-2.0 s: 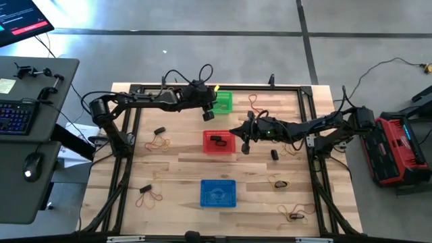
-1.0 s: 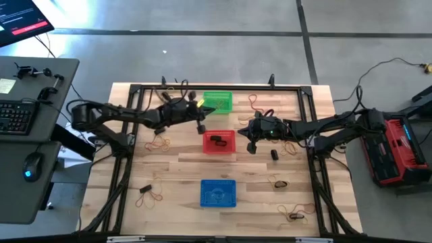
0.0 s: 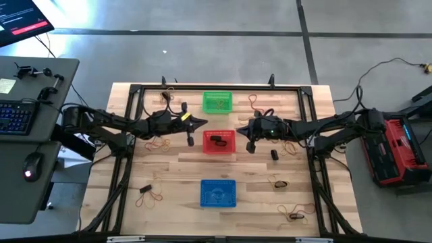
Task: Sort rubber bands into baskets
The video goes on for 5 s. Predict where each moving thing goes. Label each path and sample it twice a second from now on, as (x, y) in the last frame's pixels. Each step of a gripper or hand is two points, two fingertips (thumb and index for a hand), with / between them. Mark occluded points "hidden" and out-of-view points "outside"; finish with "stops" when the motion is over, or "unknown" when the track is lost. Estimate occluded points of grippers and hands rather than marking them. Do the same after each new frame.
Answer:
yellow rubber band: (244, 122) (244, 122) (244, 122) (244, 122) (244, 122) (244, 122) (246, 115) hidden hidden (222, 104) (222, 104)
hand on the right: outside outside outside outside outside outside (402, 20)/(404, 25) (392, 70)/(396, 76) outside (423, 215)/(423, 221) (416, 207)/(412, 211)
robot's left gripper: (208, 122)/(208, 122) (207, 124)/(207, 124) (205, 126)/(205, 126) (205, 126)/(205, 126) (205, 127)/(205, 127) (205, 127)/(205, 127) (205, 127)/(205, 127) (205, 127)/(205, 127) (205, 127)/(205, 127) (204, 128)/(204, 128) (194, 128)/(194, 128)
robot's right gripper: (236, 130)/(236, 130) (246, 131)/(247, 129) (254, 122)/(257, 118) (254, 117)/(257, 114) (253, 120)/(255, 116) (252, 116)/(252, 116) (235, 102)/(235, 102) (221, 97)/(221, 97) (220, 99)/(222, 96) (219, 102)/(219, 102) (229, 109)/(229, 109)

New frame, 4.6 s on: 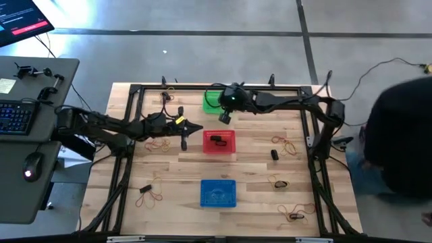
red rubber band: hidden hidden hidden (255, 104) (255, 104) (254, 106) (247, 124) (236, 154) (228, 174) (223, 182) (219, 189)
hand on the left: outside outside outside outside outside (13, 169)/(28, 170) (16, 165)/(30, 166) (20, 160)/(33, 158) (22, 157)/(35, 154) stops
hand on the right: (423, 215)/(423, 221) (414, 205)/(409, 208) (408, 200)/(398, 200) (408, 207)/(400, 207) (412, 207)/(403, 207) (409, 208)/(401, 207) (397, 201)/(390, 203) (377, 190)/(373, 195) (365, 184)/(362, 191) outside outside
robot's left gripper: (203, 127)/(203, 127) (192, 128)/(192, 128) stops
robot's right gripper: (219, 103)/(219, 103) (232, 110)/(232, 110) (249, 107)/(251, 105) (253, 107)/(256, 103) (253, 110)/(255, 108) (247, 104)/(248, 104) (238, 113)/(238, 113) (230, 155)/(230, 155) (222, 173)/(222, 173) (218, 180)/(218, 180) (221, 185)/(221, 185)

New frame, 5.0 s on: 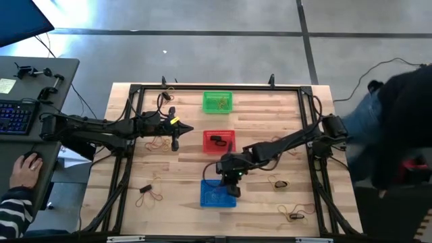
black floor mat with striped edge: (391, 215) (378, 193) (365, 171) (359, 158) (353, 156) (351, 155) (347, 163) stops
hand on the right: outside outside (396, 76)/(398, 81) (396, 59)/(399, 63) (396, 44)/(399, 48) (412, 40)/(415, 44) (421, 48)/(424, 51) (414, 41)/(417, 45) outside outside outside
robot's right gripper: (221, 185)/(221, 185) (221, 185)/(221, 185) (222, 186)/(222, 183) (223, 176)/(223, 176) (229, 160)/(229, 160) (249, 161)/(249, 161) (267, 157)/(270, 155) (274, 157)/(278, 154) (275, 157)/(275, 156) (251, 145)/(251, 145) (224, 136)/(224, 136)

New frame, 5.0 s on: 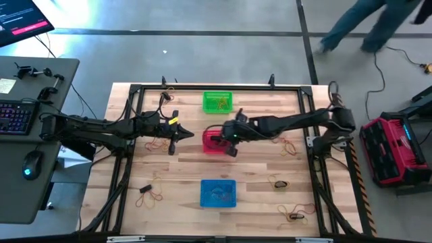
robot's left gripper: (194, 135)/(194, 135) (194, 135)/(194, 135) (194, 136)/(194, 136) (194, 136)/(194, 136) (194, 136)/(194, 136) (194, 136)/(194, 136) (194, 136)/(194, 136) (193, 135)/(193, 135) (190, 124)/(190, 124) (181, 109)/(181, 109) (170, 106)/(170, 106)
robot's right gripper: (224, 136)/(224, 136) (222, 136)/(222, 136) (220, 137)/(220, 137) (217, 139)/(218, 136) (218, 138)/(218, 136) (216, 133)/(216, 133) (211, 136)/(211, 136) (221, 139)/(221, 139) (244, 134)/(244, 134) stops

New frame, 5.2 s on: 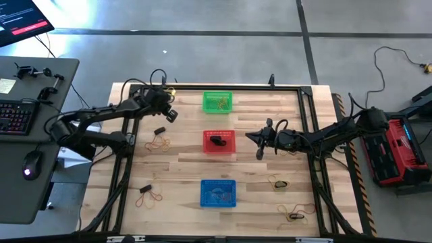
red rubber band: hidden hidden hidden (165, 98) (165, 98) (165, 98) (169, 100) (174, 103) (179, 105) (187, 117) (196, 133)
robot's left gripper: (170, 106)/(171, 106) (171, 103)/(173, 106) (175, 100)/(176, 103) (171, 97)/(173, 100) (171, 98)/(173, 100) (171, 98)/(171, 98) (172, 92)/(172, 92) (168, 86)/(168, 86) (178, 96)/(178, 96) (187, 108)/(187, 108) (200, 129)/(200, 129)

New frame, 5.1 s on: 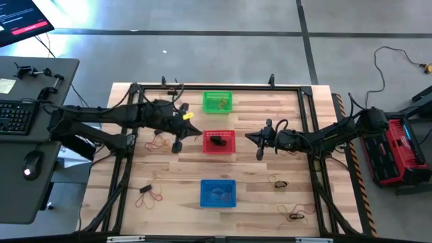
red rubber band: (198, 136) (207, 160) (216, 179) (221, 188) (218, 190) stops
robot's left gripper: (202, 134)/(202, 134) (211, 158)/(211, 158) (218, 177)/(218, 177) (222, 182)/(222, 182) (217, 185)/(217, 185) (217, 186)/(217, 186) (216, 185)/(216, 185) (218, 187)/(218, 187) (220, 184)/(218, 189) (223, 178)/(223, 178) (205, 166)/(205, 166)

